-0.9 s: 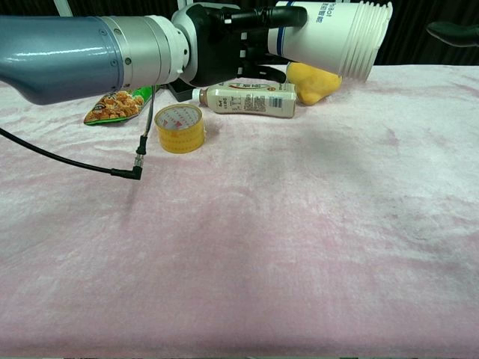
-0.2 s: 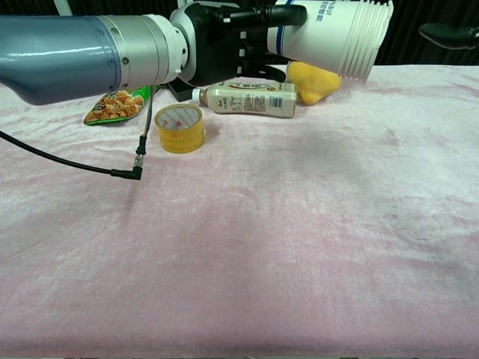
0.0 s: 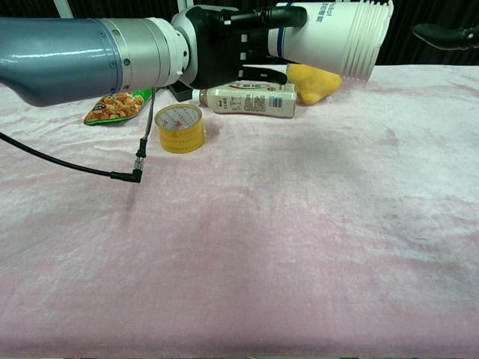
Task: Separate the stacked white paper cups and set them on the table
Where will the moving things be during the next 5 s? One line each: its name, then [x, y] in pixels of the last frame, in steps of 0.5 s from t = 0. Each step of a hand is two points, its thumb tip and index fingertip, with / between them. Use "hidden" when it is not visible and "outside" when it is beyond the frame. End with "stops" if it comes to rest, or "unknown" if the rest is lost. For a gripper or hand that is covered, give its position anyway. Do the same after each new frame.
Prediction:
short stack of white paper cups: [314, 36] [325, 46] [332, 51] [328, 47] [298, 43] [240, 60] [175, 125] [160, 164] [162, 172] stops
tall stack of white paper cups: [338, 39] [348, 49] [355, 54] [362, 52] [391, 55] [424, 85] [434, 157] [433, 184] [425, 189] [417, 182] [414, 178]
left robot hand: [305, 16]/[303, 34] [317, 27]/[314, 43] [324, 31]/[320, 47] [320, 26]/[316, 43] [287, 22]/[286, 33] [230, 46]/[237, 35] [172, 123]/[190, 103] [154, 157]/[170, 132] [147, 155]/[132, 125] [142, 148]/[120, 118] [114, 123]/[141, 63]
right robot hand: [413, 30]/[416, 0] [403, 33]/[403, 0] [401, 37]/[398, 23] [408, 36]/[407, 25] [435, 21]/[435, 12] [462, 47]/[460, 39] [452, 122]/[451, 117] [438, 154]/[438, 149] [421, 163]/[420, 158] [425, 156]/[390, 127] outside

